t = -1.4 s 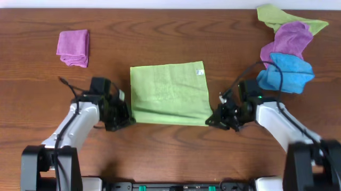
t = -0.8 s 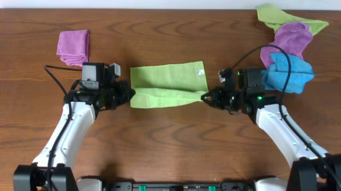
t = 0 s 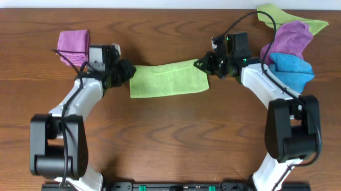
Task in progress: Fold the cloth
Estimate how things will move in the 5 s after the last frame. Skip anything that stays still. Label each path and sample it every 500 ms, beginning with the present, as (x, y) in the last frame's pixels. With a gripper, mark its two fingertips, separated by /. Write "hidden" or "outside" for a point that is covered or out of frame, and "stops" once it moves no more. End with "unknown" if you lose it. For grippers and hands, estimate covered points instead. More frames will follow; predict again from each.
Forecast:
light green cloth with white tag: (169, 80) (169, 79) (169, 79) (169, 78) (169, 79) (169, 81) (168, 82) (168, 83) (168, 85) stops
robot's left gripper: (135, 67)/(135, 66) (134, 74)/(135, 74) (134, 81)/(135, 81) (131, 75)/(136, 73) (126, 68)/(139, 66) (122, 70)/(138, 68) (134, 71)/(137, 71) (141, 76)/(142, 76) (138, 86)/(139, 86) stops
robot's right gripper: (195, 62)/(195, 62) (195, 68)/(195, 68) (197, 75)/(198, 76) (199, 68)/(199, 68) (200, 66)/(200, 66) (202, 80)/(202, 80) (203, 86)/(203, 86) (202, 86)/(202, 86) (201, 87)/(201, 87) (198, 75)/(220, 80) (209, 84)/(226, 92)

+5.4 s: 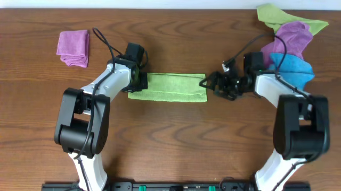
light green cloth with white tag: (168, 87) (166, 87) (187, 89) (191, 91) (184, 92) (181, 92) (180, 91) stops
robot's left gripper: (139, 87)/(139, 86) (139, 87)/(140, 87) (135, 74)/(136, 74) (122, 72)/(122, 72) (112, 86)/(113, 86) (112, 87)/(113, 87) (112, 88)/(112, 87) (116, 85)/(138, 84) (145, 96)/(163, 92) (158, 99)/(171, 93) (161, 99)/(174, 92)
robot's right gripper: (200, 84)/(213, 92) (187, 86)/(194, 92) (215, 90)/(215, 90) (210, 81)/(210, 81) (189, 86)/(189, 86) (172, 89)/(172, 89) (150, 93)/(171, 89) (181, 79)/(181, 79) (205, 76)/(205, 76) (201, 85)/(201, 85) (192, 83)/(192, 83)

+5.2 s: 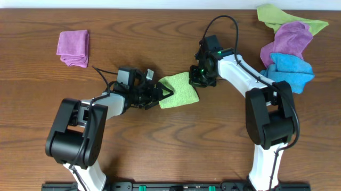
light green cloth with white tag: (178, 91) (177, 92) (156, 40) (72, 7) (58, 20) (63, 24) (69, 30) (78, 38) (78, 40) stops
robot's left gripper: (163, 99)/(172, 94) (165, 100)/(166, 99) (153, 41)/(153, 41) (53, 12)/(53, 12) (59, 24)/(60, 24) (59, 23)/(59, 22) (68, 34)/(68, 33) (74, 48)/(74, 48) (67, 60)/(73, 43) (46, 44)/(51, 37) (42, 38)/(43, 38)
robot's right gripper: (191, 84)/(191, 84) (189, 85)/(189, 85) (207, 75)/(207, 75) (212, 71)/(212, 71) (205, 78)/(205, 78) (198, 81)/(198, 81) (197, 79)/(197, 79) (195, 79)/(195, 79) stops

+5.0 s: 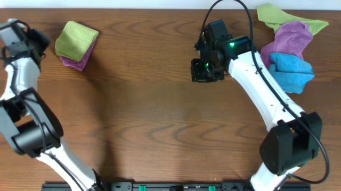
robot's left gripper: (42, 38)/(43, 38) (50, 49)/(50, 49) (58, 60)/(58, 59) (65, 60)/(65, 59) (71, 63)/(71, 63) (42, 67)/(42, 66) (83, 63)/(84, 63) (99, 127)/(103, 127) (88, 127)/(117, 132) (75, 130)/(107, 134) (84, 121)/(112, 124)
robot's right gripper: (194, 79)/(194, 79) (190, 81)/(190, 81) (189, 80)/(189, 80) (188, 80)/(188, 80) (187, 80)/(187, 80) (188, 83)/(188, 83) (221, 87)/(221, 87) (239, 128)/(243, 127) (225, 132)/(255, 126) stops

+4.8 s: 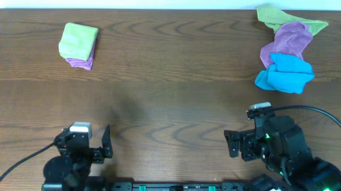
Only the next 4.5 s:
robot's left gripper: (78, 123)/(109, 126) (89, 124)/(116, 127) (87, 129)/(114, 130) stops
robot's right gripper: (225, 132)/(255, 126) (225, 132)/(255, 126) (225, 132)/(255, 126) (225, 132)/(255, 126) (233, 112)/(265, 108) (247, 126)/(275, 131) (244, 129)/(272, 134) stops

